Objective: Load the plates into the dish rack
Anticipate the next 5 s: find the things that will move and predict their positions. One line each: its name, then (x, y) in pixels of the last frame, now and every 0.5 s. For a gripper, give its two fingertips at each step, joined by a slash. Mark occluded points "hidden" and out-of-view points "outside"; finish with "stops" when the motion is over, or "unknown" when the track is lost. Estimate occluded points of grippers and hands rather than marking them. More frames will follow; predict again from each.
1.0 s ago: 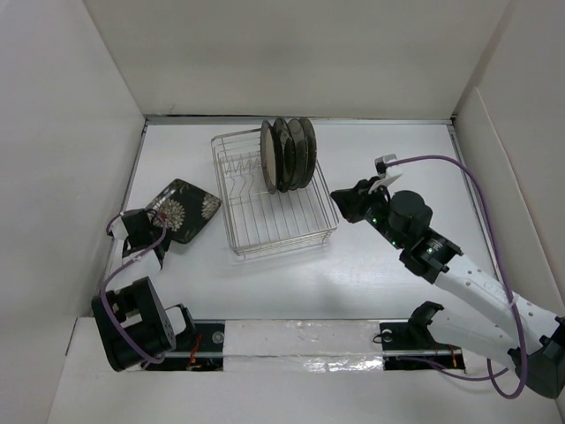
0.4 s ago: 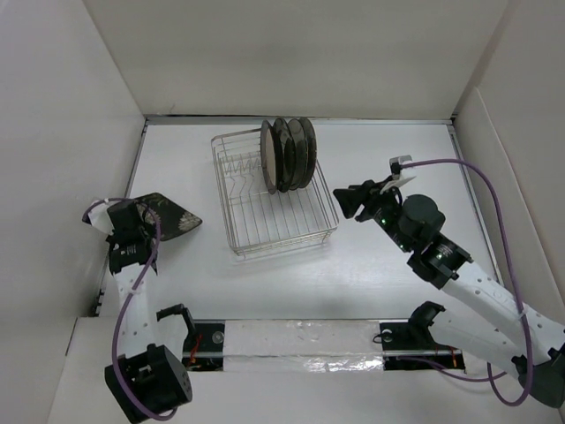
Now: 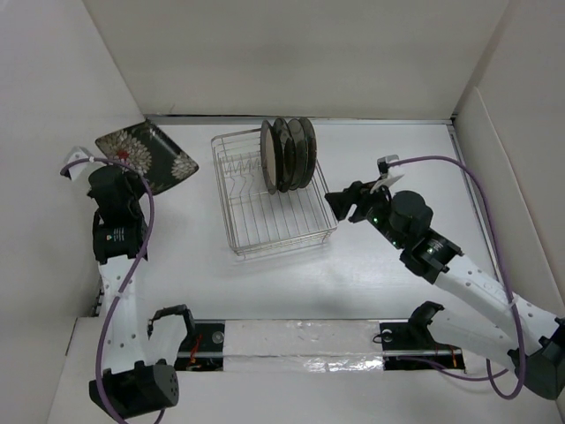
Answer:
black square floral plate: (147, 157) (202, 148) (241, 157) (252, 168) (254, 167) (271, 134) (264, 154) (264, 164) (257, 161) (252, 141) (258, 129)
robot's left gripper: (127, 175)/(130, 172) (170, 157)/(173, 155) (202, 162)/(204, 161) (215, 173)/(217, 172) (214, 182)/(226, 179) (196, 186)/(211, 183) (208, 190)/(223, 189) (213, 191)/(227, 191) (216, 192)/(230, 193) (215, 192)/(229, 192) (211, 193)/(224, 192)
robot's right gripper: (325, 193)/(342, 189) (290, 183)/(308, 168) (270, 172)/(287, 160) (273, 161)/(273, 160) (274, 158)/(276, 157) (288, 122)/(290, 121) (278, 142)/(281, 141) (278, 148)/(281, 147) (270, 158)/(273, 157) (268, 128)/(270, 128) (270, 124)/(273, 124)

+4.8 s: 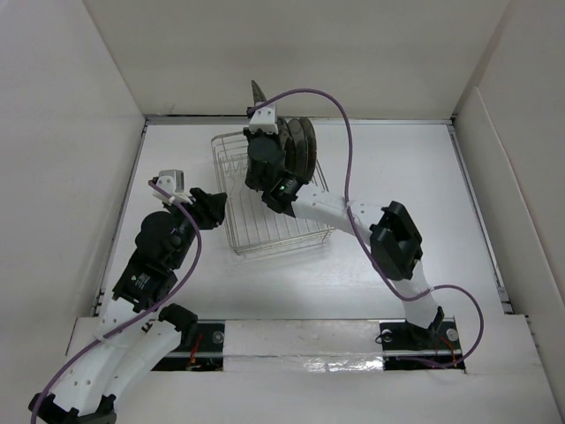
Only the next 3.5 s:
black square floral plate: (260, 126) (254, 136) (250, 145) (251, 154) (253, 163) stops
robot's right gripper: (271, 122)/(273, 122) (265, 127)/(267, 127) (261, 138)/(263, 138) (259, 154)/(261, 154) (260, 169)/(264, 169) (257, 183)/(272, 183) (260, 155)/(295, 158) (368, 169)/(396, 178)

